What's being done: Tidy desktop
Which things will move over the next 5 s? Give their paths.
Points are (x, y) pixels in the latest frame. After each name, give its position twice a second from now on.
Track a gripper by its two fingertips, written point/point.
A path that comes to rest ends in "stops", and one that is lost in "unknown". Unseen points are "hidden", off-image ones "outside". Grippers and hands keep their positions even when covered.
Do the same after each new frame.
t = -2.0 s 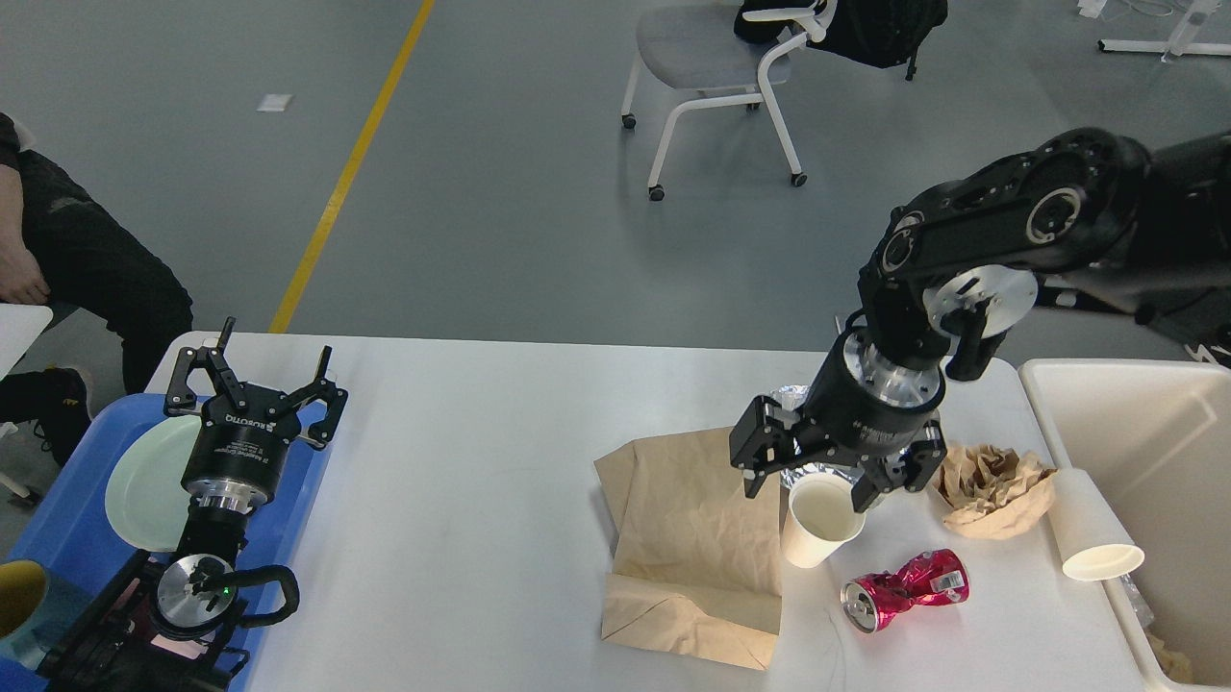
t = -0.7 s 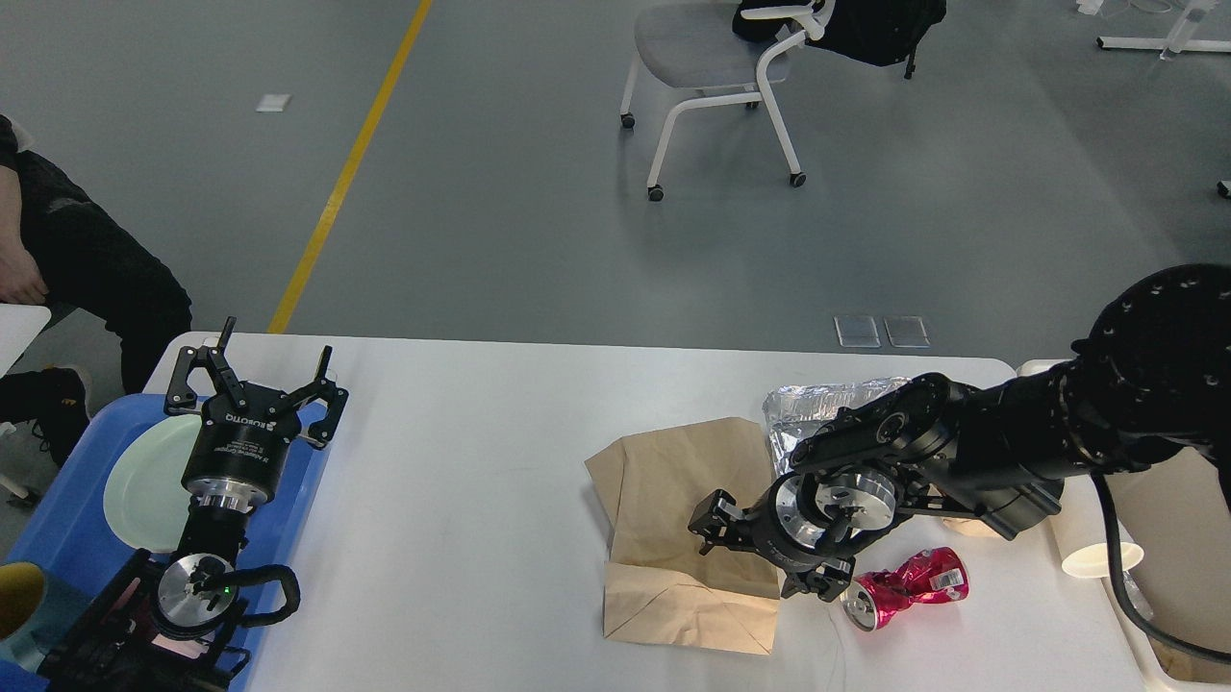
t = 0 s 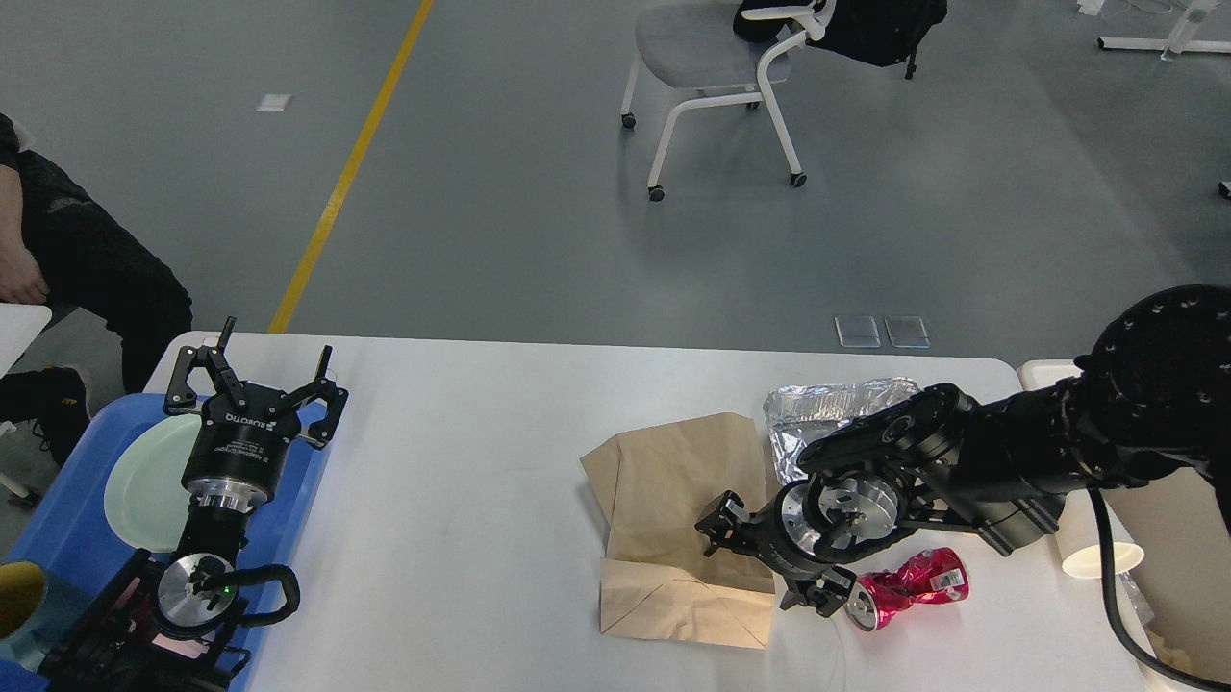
brown paper bag: (683, 531) (677, 548) (670, 563) (686, 509) (842, 405) (1061, 289) (1154, 369) (1172, 480) (1183, 558) (1181, 578) (1178, 597)
robot's right gripper: (716, 546)/(784, 594) (723, 596)/(723, 596) (719, 613)/(719, 613) (730, 512)/(730, 512) (908, 362)/(908, 362) (1113, 272)/(1113, 272) outside outside (1205, 605)/(1205, 605) (1193, 556)/outside outside

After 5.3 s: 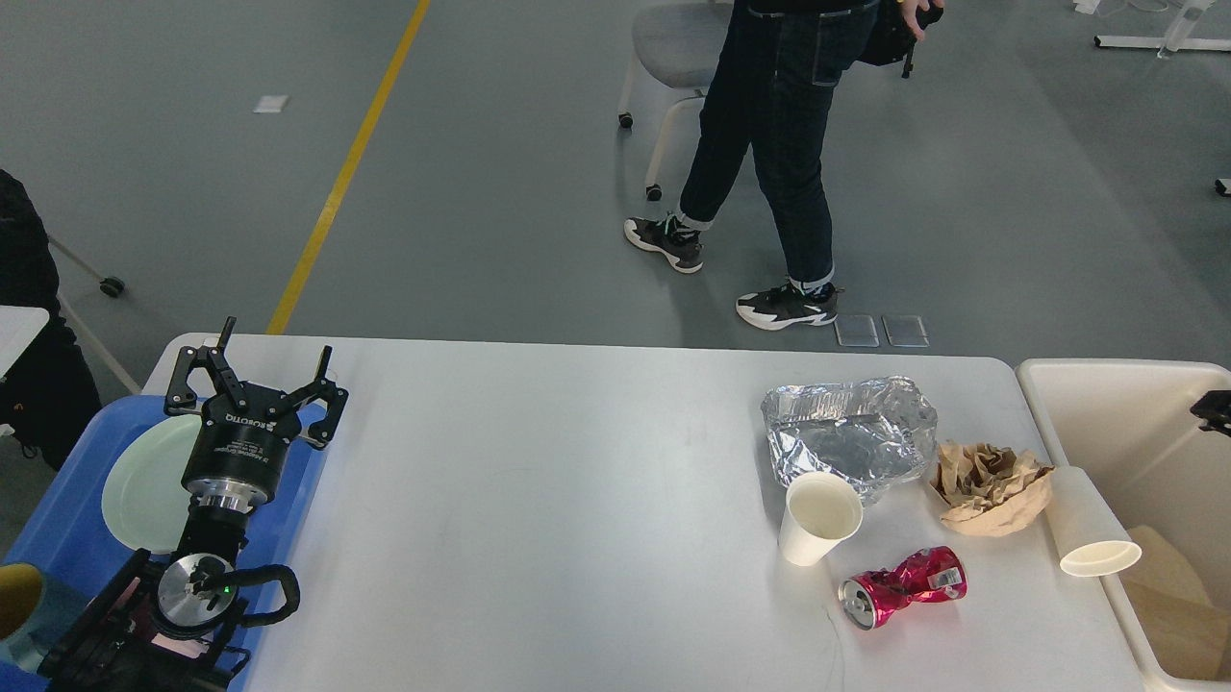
white paper cup: (819, 519) (819, 519) (819, 519) (819, 519) (819, 519) (818, 520) (815, 523) (810, 513) (843, 450) (947, 379) (1147, 415)
robot's right gripper: (1208, 411)/outside (971, 333)/(1071, 346) (852, 336)/(969, 332) (835, 402)/(938, 410) (840, 484)/(924, 506) (809, 515)/(878, 538) (833, 537)/(833, 537) (826, 542)/(826, 542) (884, 437)/(884, 437) (977, 386)/(977, 386) (1221, 405)/(1221, 405)

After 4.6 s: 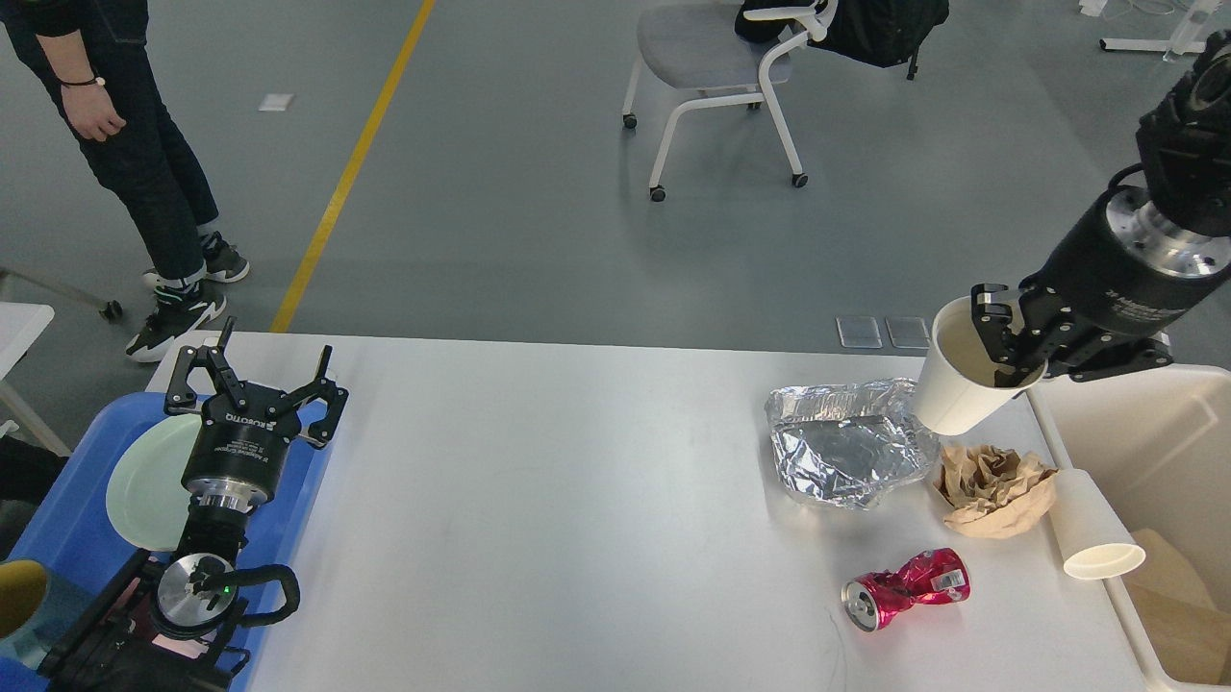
white paper cup: (971, 367) (1216, 434) (1223, 561) (1196, 608) (1176, 652) (1177, 668) stops
robot's right gripper: (1018, 375)/(1018, 375) outside outside outside (1220, 574)/outside outside (1018, 168)/(1113, 191) (812, 197)/(929, 183) (809, 335)/(930, 314) (878, 337)/(992, 338) (864, 411)/(944, 449)

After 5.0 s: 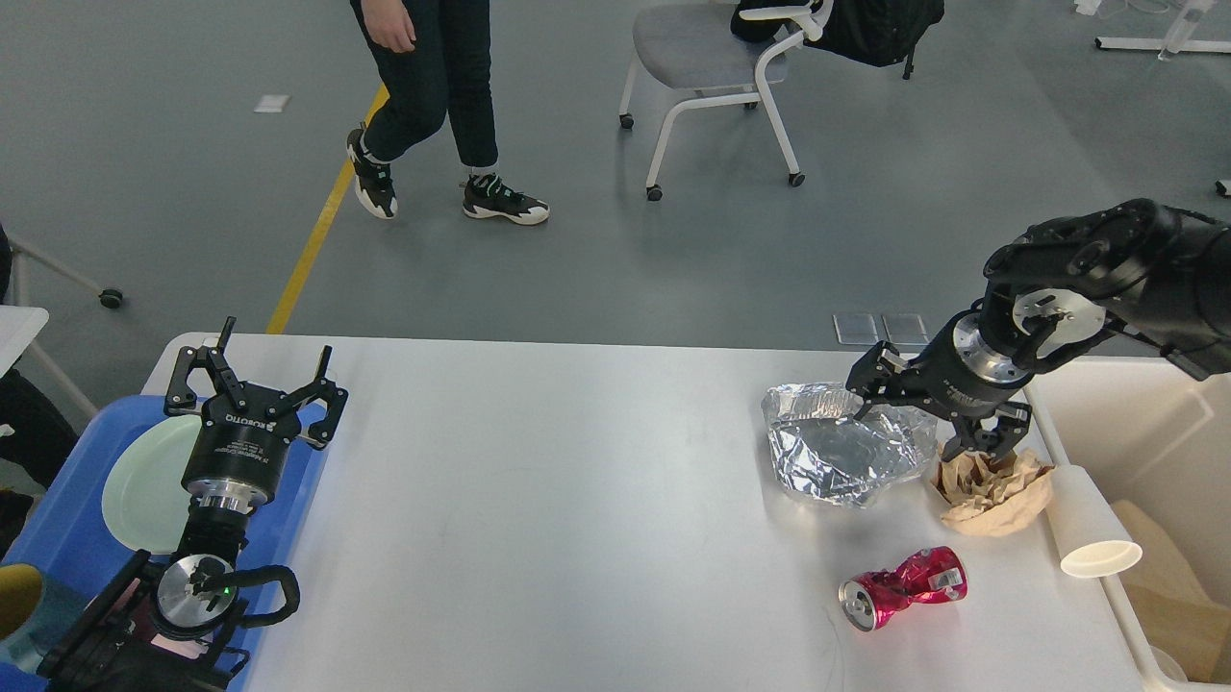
aluminium foil tray: (850, 438) (850, 438) (850, 438) (844, 435) (816, 424) (849, 361) (888, 331) (1065, 329) (1202, 431) (1207, 528) (1187, 558)
robot's right gripper: (865, 410)/(945, 446) (829, 458)/(888, 511) (834, 472)/(873, 516) (840, 487)/(840, 487) (827, 487)/(827, 487) (861, 390)/(861, 390) (978, 403)/(978, 403) (1157, 376)/(1157, 376) outside outside outside

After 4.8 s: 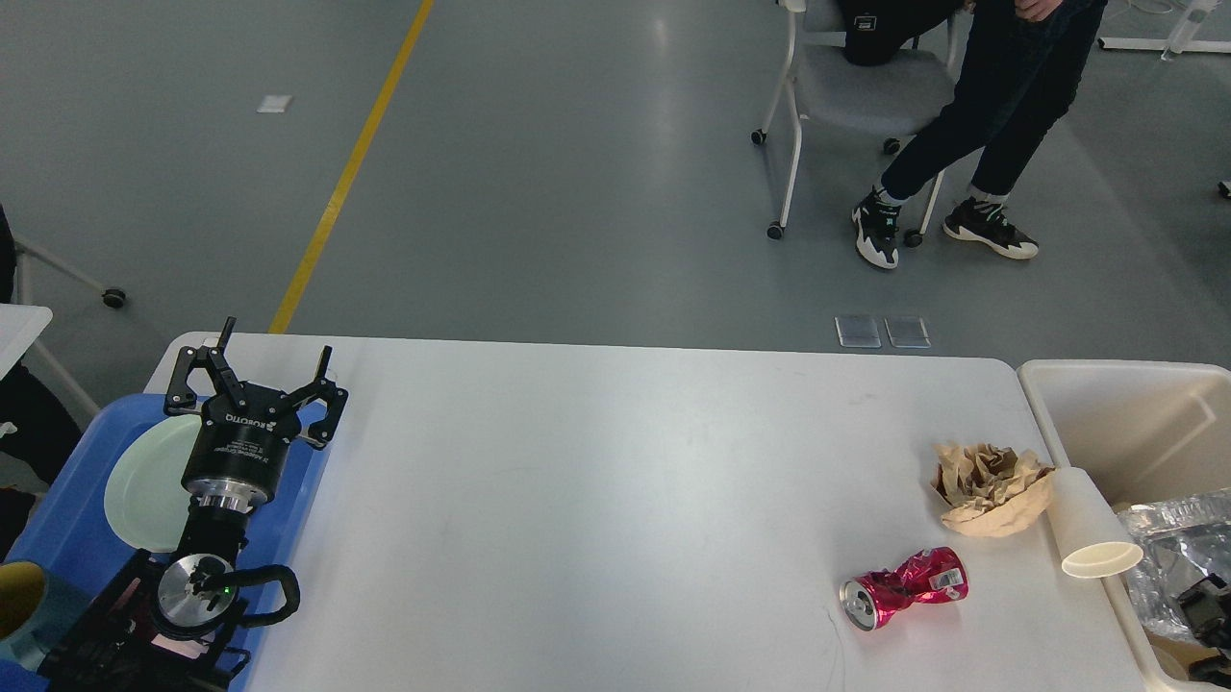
aluminium foil tray: (1189, 561) (1186, 554) (1175, 552) (1143, 551) (1135, 538) stops
robot's right gripper: outside outside (1195, 594)/outside outside (1188, 358)/outside (939, 322)/(1042, 329) (897, 394)/(1015, 386) (871, 374)/(981, 385) (912, 424)/(1006, 455) (939, 454)/(995, 515) (981, 453)/(1027, 519)

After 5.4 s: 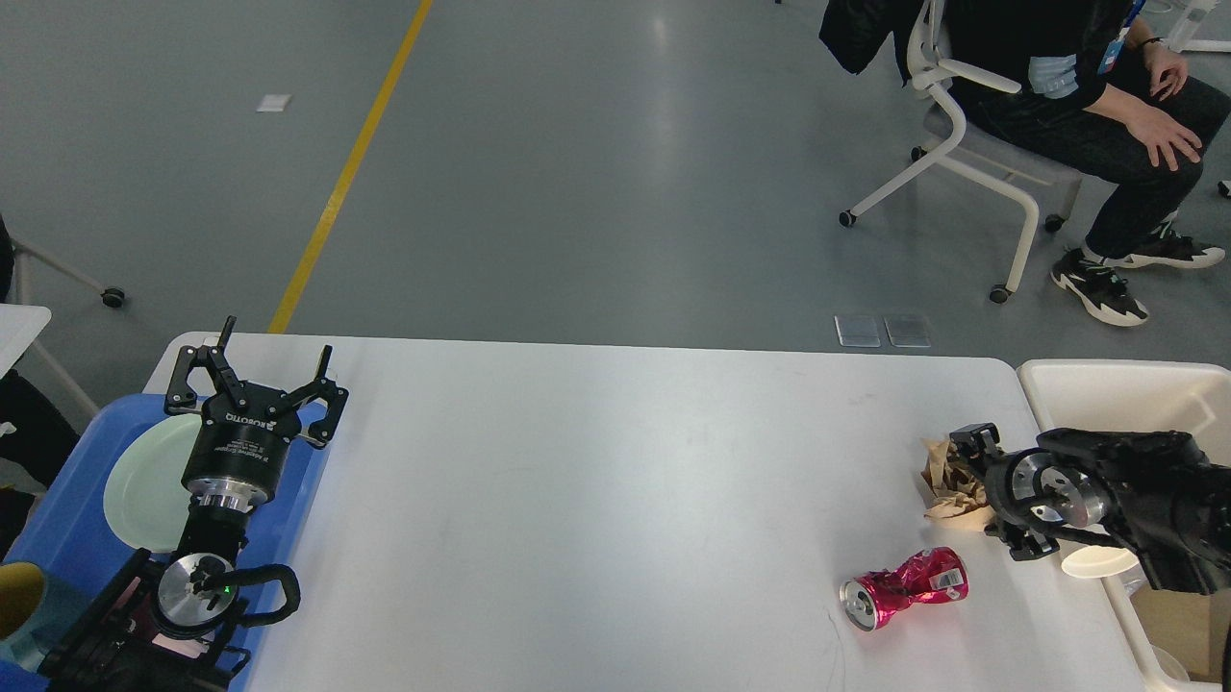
crumpled brown paper: (971, 484) (958, 486) (965, 468) (942, 418) (934, 407) (1042, 390) (1207, 457) (1208, 586) (1184, 615) (1173, 631) (1167, 632)
robot's right gripper: (968, 455)/(1003, 521) (962, 508)/(962, 508) (972, 492)/(972, 492) (961, 434)/(961, 434) (963, 417)/(963, 417) (1104, 396)/(1104, 396) outside outside (1210, 587)/outside (1203, 568)/outside (1171, 441)/outside

